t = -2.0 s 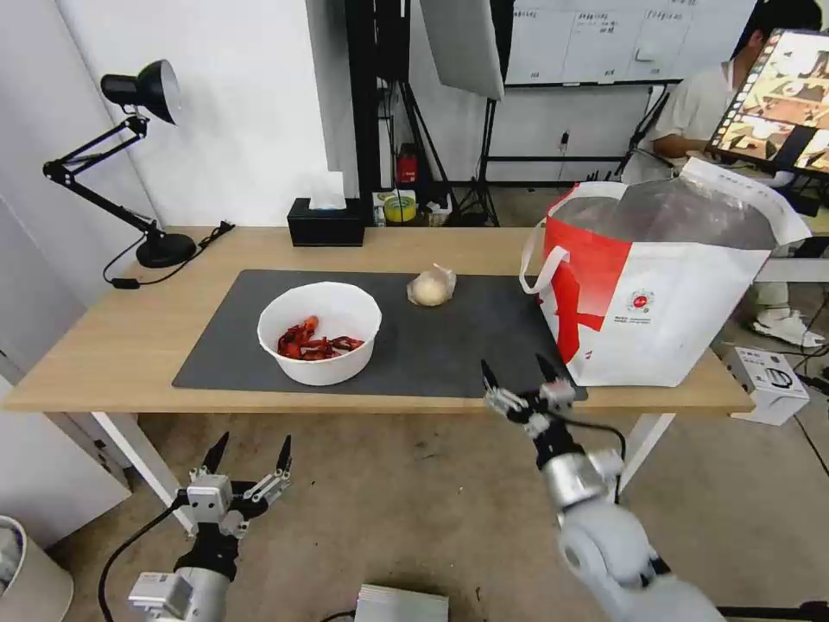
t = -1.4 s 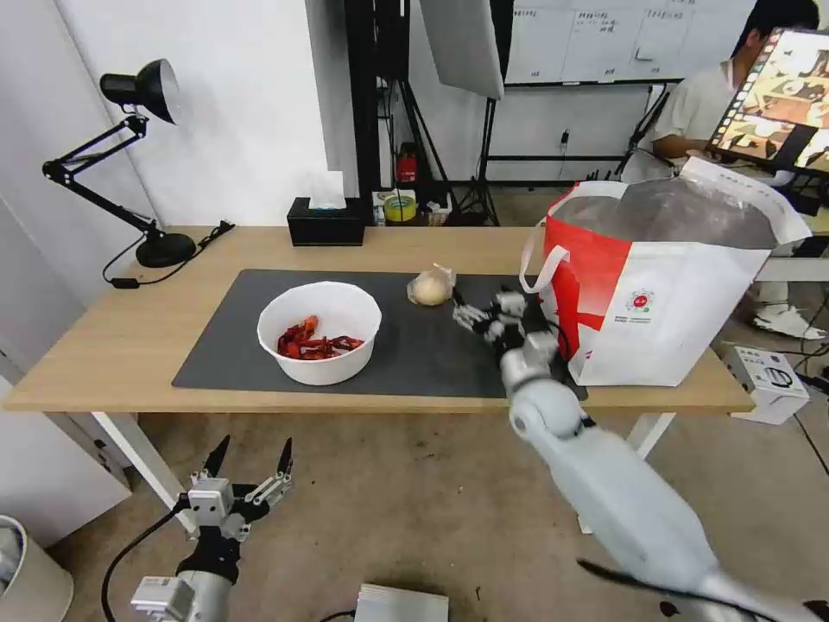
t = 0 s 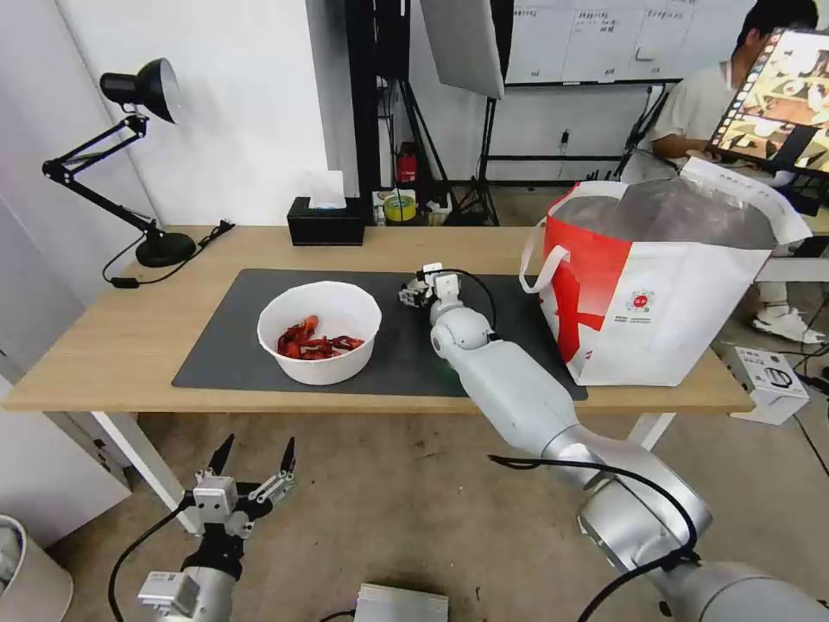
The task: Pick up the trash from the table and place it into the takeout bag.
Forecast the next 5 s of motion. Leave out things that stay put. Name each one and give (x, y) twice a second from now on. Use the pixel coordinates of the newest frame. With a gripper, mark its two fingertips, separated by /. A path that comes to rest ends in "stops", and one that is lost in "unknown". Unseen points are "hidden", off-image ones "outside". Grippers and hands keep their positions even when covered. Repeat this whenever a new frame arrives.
bun in clear plastic wrap: (431, 286) (436, 279) (441, 271) (446, 263) (504, 267) (579, 253) (694, 168) (699, 128) (663, 178) (655, 196) hidden
robot's left gripper: (230, 440)/(293, 441) (236, 443)/(298, 445) (236, 444)/(299, 446) (229, 440)/(292, 442) (228, 439)/(291, 442) (233, 439)/(295, 444) (243, 438)/(303, 444) (250, 428)/(310, 435) stops
robot's right gripper: (447, 278)/(406, 286) (444, 289)/(416, 295) (432, 286)/(426, 287) (442, 272)/(439, 272) (487, 281)/(483, 282) (565, 281)/(561, 282) (699, 169)/(694, 170) (692, 135)/(687, 135) (663, 189)/(648, 188) (685, 201)/(632, 194) (685, 159)/(617, 160)

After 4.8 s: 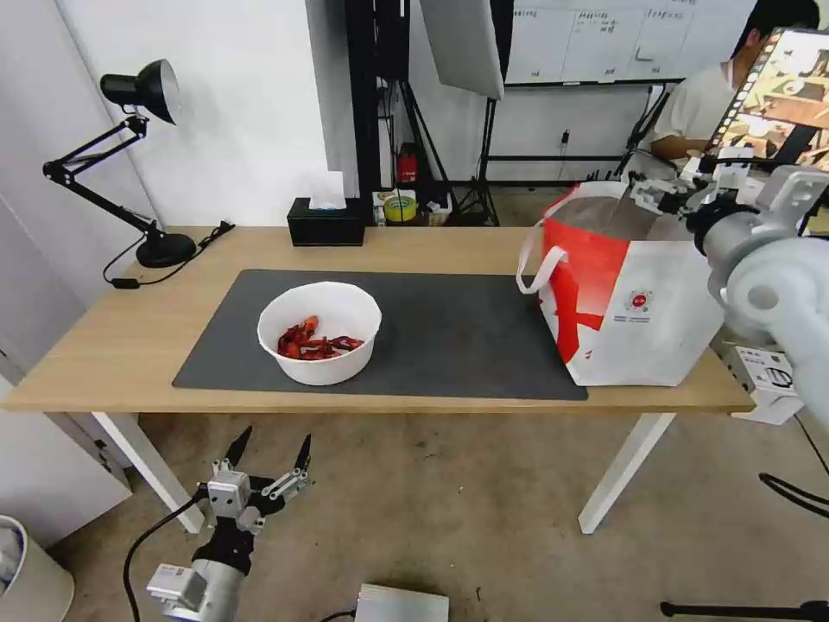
robot's left gripper: (248, 431)/(310, 438) (239, 426)/(301, 432) (232, 427)/(294, 428) (229, 420)/(291, 420) (236, 414)/(298, 417) (243, 407)/(304, 411) (246, 404)/(306, 409) (246, 400)/(306, 404) (219, 360)/(279, 363) (214, 318)/(269, 322) (230, 295)/(278, 298)
robot's right gripper: (697, 174)/(632, 169) (637, 166)/(569, 178) (602, 241)/(537, 259) (611, 342)/(547, 351) (620, 399)/(553, 400) (619, 415)/(549, 414) (615, 421)/(546, 421) (610, 426)/(542, 429) stops

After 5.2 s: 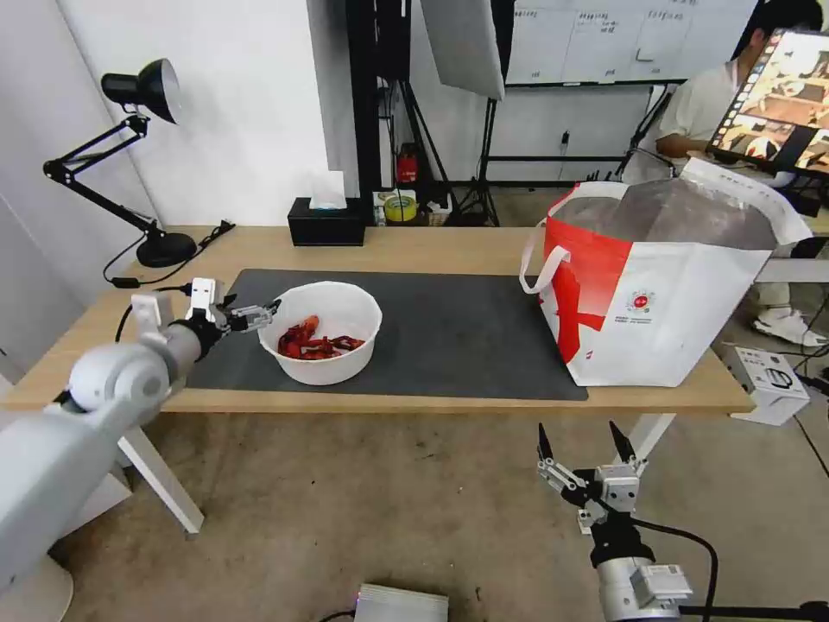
white bowl with crayfish shells: (320, 333) (320, 333) (320, 333) (317, 328) (321, 328) (331, 334) (337, 338) (349, 333) (378, 307) (447, 251) (526, 188)
robot's left gripper: (234, 295)/(281, 300) (244, 303)/(290, 307) (260, 311)/(305, 313) (266, 320)/(304, 321) (280, 324)/(292, 324) (293, 320)/(293, 320) (296, 318)/(296, 318) (308, 311)/(308, 311) (329, 285)/(329, 285) (402, 227)/(402, 227) (467, 159)/(467, 159)

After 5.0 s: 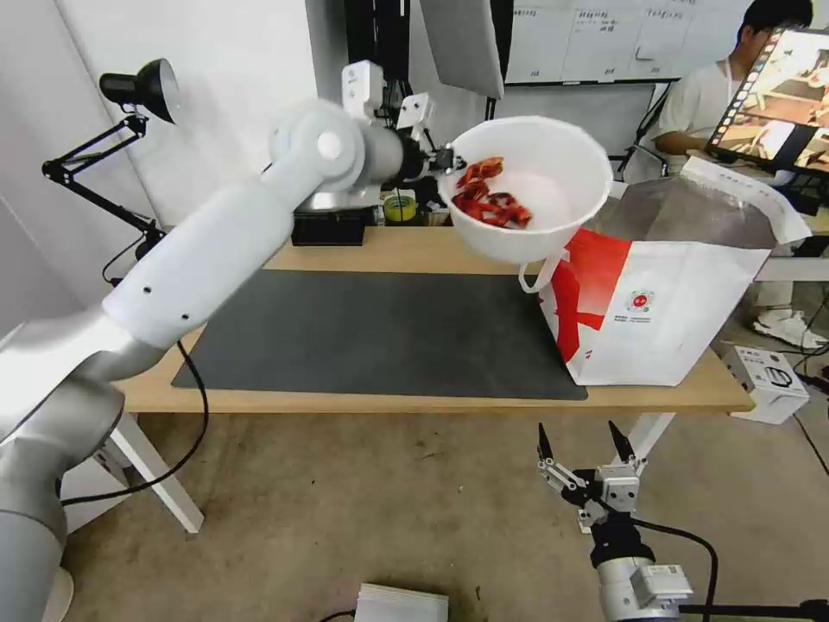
white bowl with crayfish shells: (526, 188) (600, 153) (719, 119) (689, 146) (668, 168) (635, 211) hidden hidden hidden hidden hidden
robot's left gripper: (467, 159)/(467, 159) (532, 115)/(533, 115) (628, 95)/(628, 95) (606, 118)/(606, 118) (590, 138)/(590, 138) (580, 155)/(593, 155) (568, 158)/(620, 158) (578, 162)/(650, 168) (514, 141)/(576, 153) (426, 150)/(482, 173) (259, 207)/(318, 226)

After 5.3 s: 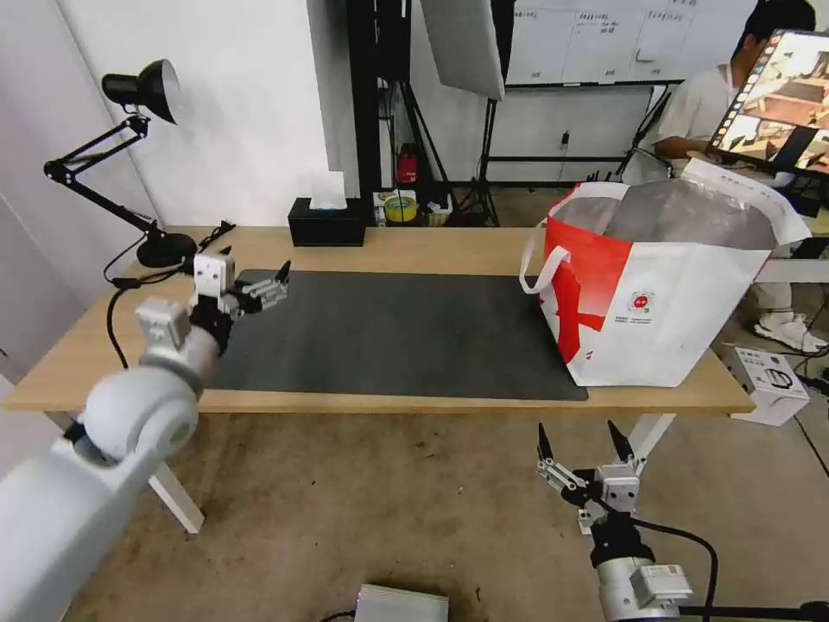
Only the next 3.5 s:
robot's left gripper: (227, 252)/(290, 265) (218, 328)/(284, 334) (206, 363)/(275, 367) (217, 406)/(287, 408) (232, 419)/(298, 420) stops

